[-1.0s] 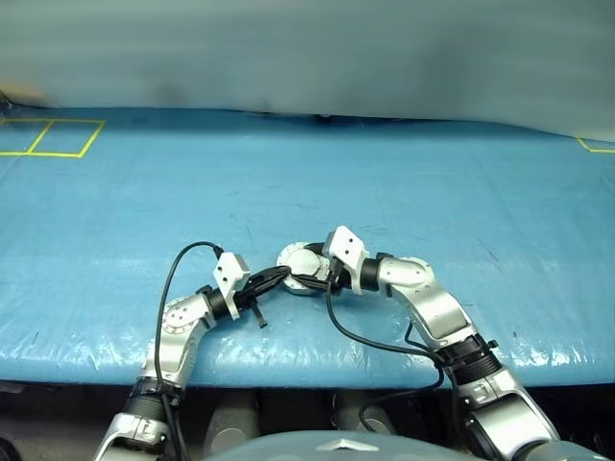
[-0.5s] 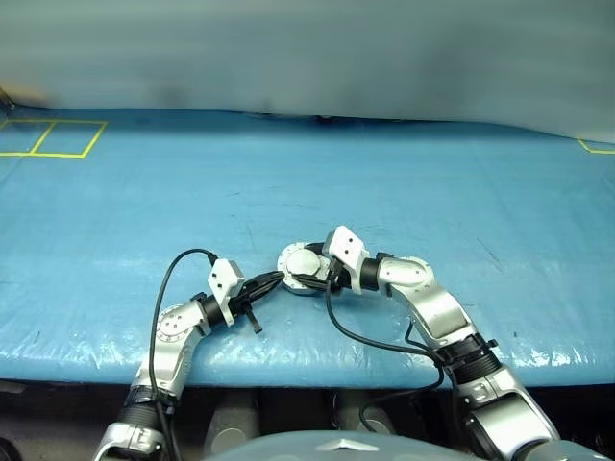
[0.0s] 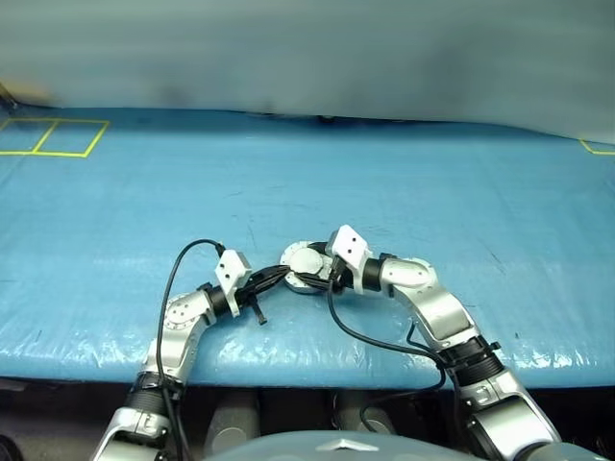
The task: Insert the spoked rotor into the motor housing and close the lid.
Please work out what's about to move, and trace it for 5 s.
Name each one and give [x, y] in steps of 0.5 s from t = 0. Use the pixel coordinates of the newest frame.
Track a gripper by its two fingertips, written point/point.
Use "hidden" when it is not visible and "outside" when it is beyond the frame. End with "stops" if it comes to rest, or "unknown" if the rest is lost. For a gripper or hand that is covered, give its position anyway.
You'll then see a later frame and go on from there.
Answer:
round silver motor housing with lid: [307, 267] [307, 266] [308, 265] [308, 264] [318, 236] [308, 218] [277, 243] [275, 244] [259, 240] [224, 208] [233, 193]
left gripper: [287, 266]/[289, 270] [289, 267]/[290, 271] [290, 268]/[292, 272] [289, 272]/[291, 275] [264, 245]/[266, 248] [258, 230]/[259, 245] [272, 229]/[271, 254] [283, 234]/[280, 252] [265, 230]/[263, 247] [227, 193]/[228, 211] [241, 183]/[245, 203]
right gripper: [306, 246]/[294, 274] [311, 252]/[304, 274] [316, 258]/[314, 275] [322, 258]/[322, 272] [336, 232]/[333, 246] [329, 214]/[327, 230] [299, 235]/[299, 252] [296, 234]/[297, 253] [305, 218]/[307, 238] [316, 215]/[317, 234] [327, 216]/[325, 235]

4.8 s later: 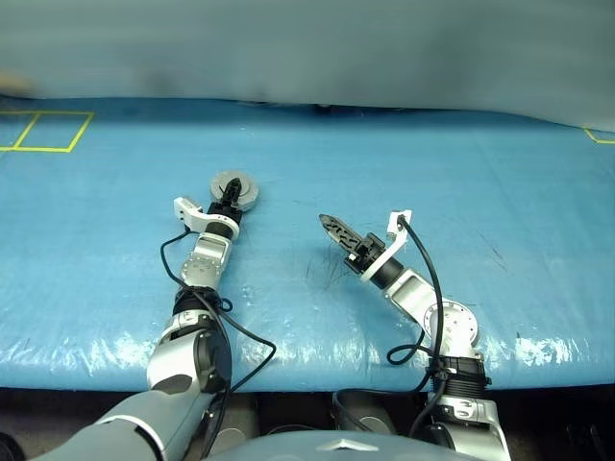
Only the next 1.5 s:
round silver motor housing with lid: [234, 192] [231, 195] [228, 198] [225, 201]
left gripper: [237, 178]/[237, 196] [248, 192]/[258, 213] [258, 206]/[278, 231] [271, 227]/[297, 255]
right gripper: [319, 215]/[320, 234] [339, 217]/[332, 235] [359, 219]/[345, 236] [377, 224]/[354, 243]

